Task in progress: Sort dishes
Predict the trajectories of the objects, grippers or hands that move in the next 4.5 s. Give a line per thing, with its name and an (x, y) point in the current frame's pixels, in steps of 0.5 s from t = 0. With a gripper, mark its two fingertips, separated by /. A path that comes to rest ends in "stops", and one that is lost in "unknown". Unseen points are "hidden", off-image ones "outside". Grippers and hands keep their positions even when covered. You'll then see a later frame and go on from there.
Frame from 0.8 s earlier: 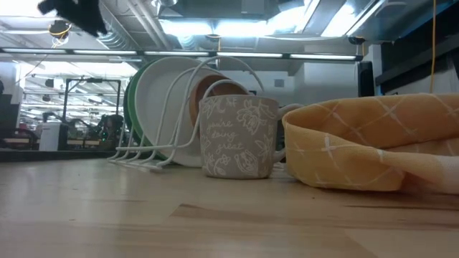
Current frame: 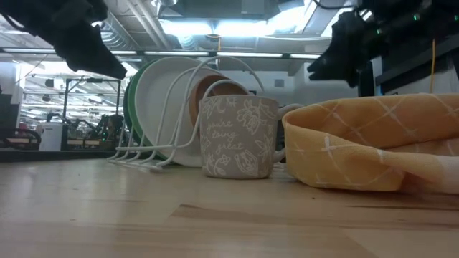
robot's left gripper: (125, 76)/(126, 72) (119, 65)/(119, 62) (105, 50)/(104, 47) (105, 51)/(104, 47) (102, 73)/(103, 70) (110, 84)/(111, 81) (110, 87)/(111, 85) stops
robot's right gripper: (308, 68)/(310, 75) (316, 72)/(317, 80) (337, 56)/(337, 65) (343, 92)/(343, 100) (345, 102)/(345, 110) (348, 102)/(347, 110) (350, 113)/(350, 121) stops

